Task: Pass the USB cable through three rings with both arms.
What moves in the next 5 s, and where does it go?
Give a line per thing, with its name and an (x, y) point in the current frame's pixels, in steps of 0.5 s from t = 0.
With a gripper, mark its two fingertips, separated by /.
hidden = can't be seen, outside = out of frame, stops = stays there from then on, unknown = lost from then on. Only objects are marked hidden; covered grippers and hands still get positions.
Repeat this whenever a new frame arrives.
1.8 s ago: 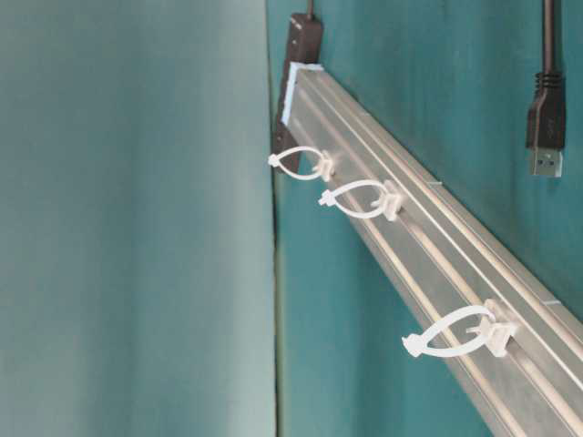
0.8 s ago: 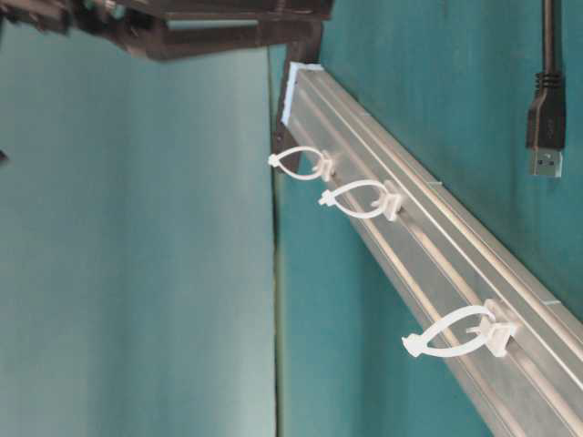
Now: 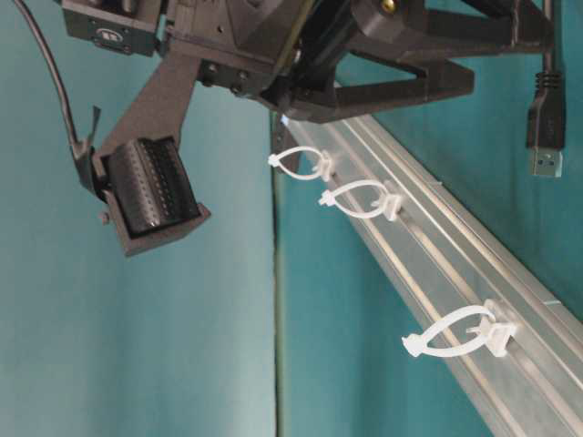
black USB cable: (547, 105) (547, 105) (547, 105) (547, 105) (547, 105) (547, 105) (547, 105) (553, 110) (508, 94) (300, 81) (197, 72)
right gripper: (552, 36)/(474, 80) (578, 29)/(502, 64) (581, 33)/(513, 66) (581, 33)/(522, 63) (581, 24)/(531, 55) (581, 28)/(534, 57) (581, 31)/(537, 57) (580, 45)/(554, 53) (532, 20)/(514, 30) (326, 20)/(317, 33) (212, 21)/(208, 33)

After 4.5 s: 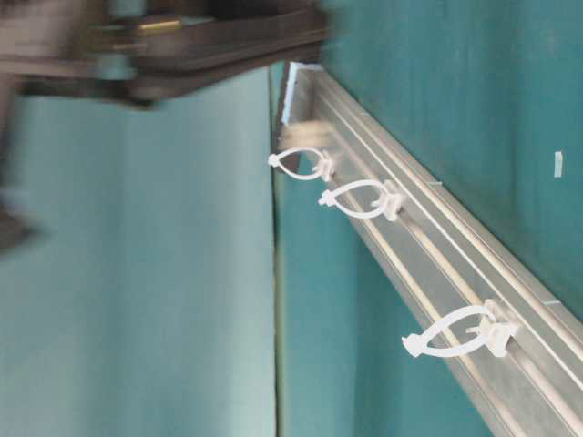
black USB cable: (305, 82) (202, 73) (152, 74) (150, 74) (174, 78) (210, 87) (244, 104) (276, 123) (284, 132) (295, 152) (305, 165)
right gripper: (332, 20)/(322, 33) (218, 21)/(213, 33) (160, 35)/(158, 46) (157, 48)/(154, 58) (180, 58)/(177, 69) (215, 72)/(211, 83) (247, 90)/(244, 100) (278, 108)/(274, 118) (287, 116)/(281, 126) (298, 134)/(292, 145) (308, 146)/(301, 157)

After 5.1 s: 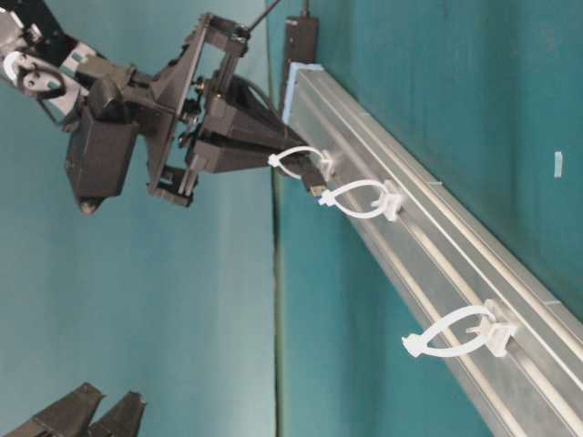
black USB cable: (306, 166) (308, 173) (308, 174) (309, 177) (310, 178) (313, 178) (314, 179) (313, 180) (312, 180) (305, 181) (289, 181)
right gripper: (309, 147)/(302, 157) (312, 152)/(303, 163) (312, 152)/(303, 163) (312, 154)/(303, 165) (312, 156)/(303, 167) (312, 154)/(303, 166) (312, 155)/(304, 168) (312, 136)/(294, 158) (312, 112)/(282, 147) (306, 103)/(271, 140) (301, 137)/(263, 171)
left gripper: (95, 387)/(138, 395) (137, 337)/(172, 356) (268, 221)/(279, 257) (298, 172)/(302, 211) (317, 163)/(318, 196) (330, 171)/(327, 187) (333, 174)/(330, 186) (333, 183)/(335, 194) (332, 193)/(340, 204) (328, 186)/(334, 196) (313, 185)/(320, 191)

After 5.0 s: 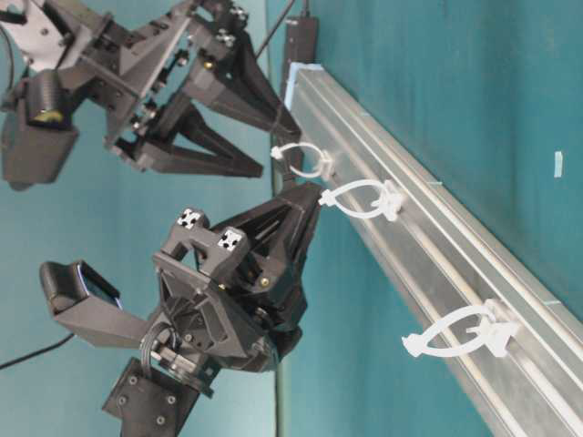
black USB cable: (289, 181) (292, 184) (293, 190) (295, 196) (307, 182) (323, 175) (351, 177) (352, 177) (345, 174) (351, 192) (358, 212)
right gripper: (301, 137)/(262, 171) (310, 156)/(288, 175) (308, 163)/(295, 176) (307, 168)/(300, 177) (317, 155)/(309, 165) (330, 152)/(321, 163) (351, 153)/(341, 164) (352, 152)/(342, 164) (348, 152)/(338, 164) (354, 165)/(343, 178) (360, 179)/(349, 192)
left gripper: (313, 185)/(320, 191) (317, 189)/(324, 196) (321, 197)/(329, 204) (309, 191)/(321, 227) (248, 286)/(273, 326) (212, 374)/(246, 404) (203, 392)/(239, 420) (205, 393)/(240, 421) (206, 393)/(240, 421) (203, 405)/(242, 426) (201, 418)/(243, 431)

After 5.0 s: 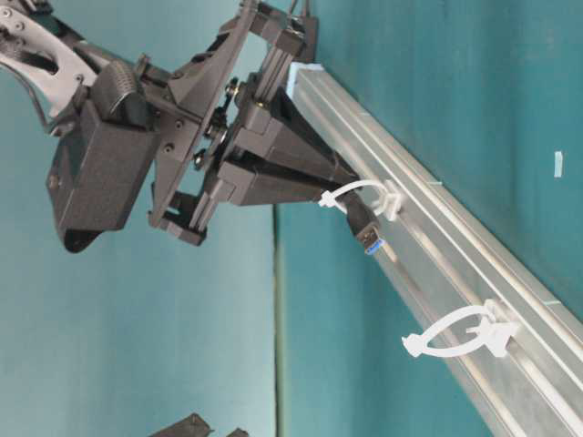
black USB cable: (358, 212) (364, 215) (363, 218) (363, 218) (363, 218) (366, 218) (366, 213) (364, 208) (355, 230) (351, 249) (350, 251)
right gripper: (360, 179)/(349, 192) (366, 180)/(355, 194) (367, 185)/(355, 197) (367, 185)/(355, 197) (367, 185)/(355, 197) (368, 185)/(355, 197) (376, 169)/(346, 205) (382, 150)/(332, 215) (339, 150)/(287, 201) (357, 175)/(301, 227) (386, 221)/(338, 259)
left gripper: (200, 418)/(243, 432) (198, 412)/(240, 425) (291, 301)/(317, 327) (358, 201)/(371, 239) (370, 203)/(375, 229) (377, 205)/(380, 224) (381, 206)/(385, 222) (383, 208)/(388, 222) (370, 239)/(380, 252) (370, 269)/(382, 284) (367, 269)/(379, 282)

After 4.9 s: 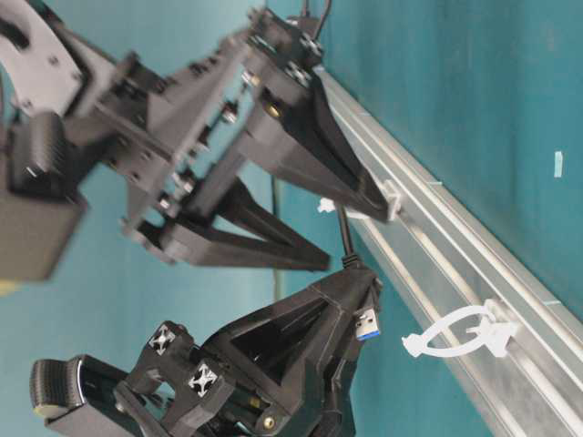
black USB cable: (349, 249) (353, 255) (356, 267) (360, 265) (382, 262) (412, 266) (418, 289) (434, 319) (449, 350) (455, 362) (455, 361)
right gripper: (387, 217)/(330, 263) (380, 236)/(369, 247) (379, 246)/(368, 257) (378, 236)/(368, 246) (392, 228)/(381, 239) (414, 232)/(402, 245) (422, 253)/(410, 265) (437, 277)/(423, 291) (452, 301)/(436, 317) (458, 311)/(441, 328) (458, 311)/(440, 327)
left gripper: (367, 269)/(379, 282) (368, 270)/(379, 282) (373, 278)/(384, 292) (319, 316)/(352, 340) (286, 340)/(332, 370) outside outside outside outside outside (401, 420)/(428, 431)

